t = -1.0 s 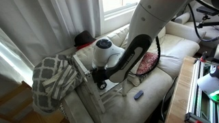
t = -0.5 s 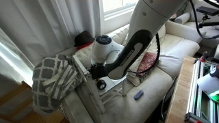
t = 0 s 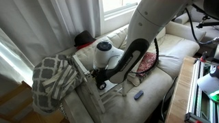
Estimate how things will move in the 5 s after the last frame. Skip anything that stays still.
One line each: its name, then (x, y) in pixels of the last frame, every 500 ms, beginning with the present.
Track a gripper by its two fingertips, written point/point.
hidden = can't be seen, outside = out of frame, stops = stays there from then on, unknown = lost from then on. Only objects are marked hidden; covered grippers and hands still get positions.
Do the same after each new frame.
black and yellow flashlight: (98, 80) (98, 80) (98, 80) (96, 76) (94, 73) (95, 68) (97, 61) (102, 57) (110, 54) (113, 55) (114, 56)
gripper: (102, 75)/(92, 79) (102, 78)/(92, 81) (98, 80)/(93, 82) (96, 79)/(91, 81) (94, 74)/(88, 75) (96, 68)/(90, 69) (97, 63)/(91, 64) (104, 55)/(98, 56) (112, 55)/(107, 56) (115, 55)/(110, 57) (116, 56)/(111, 58)

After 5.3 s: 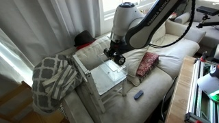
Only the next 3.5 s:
black and yellow flashlight: (114, 57) (112, 60) (111, 63) (110, 66) (109, 69) stops
gripper: (115, 57)/(110, 59) (112, 63)/(108, 64) (111, 63)/(107, 64) (111, 64)/(105, 66) (109, 60)/(102, 62) (109, 54)/(99, 57) (114, 44)/(103, 48) (128, 30)/(116, 36)

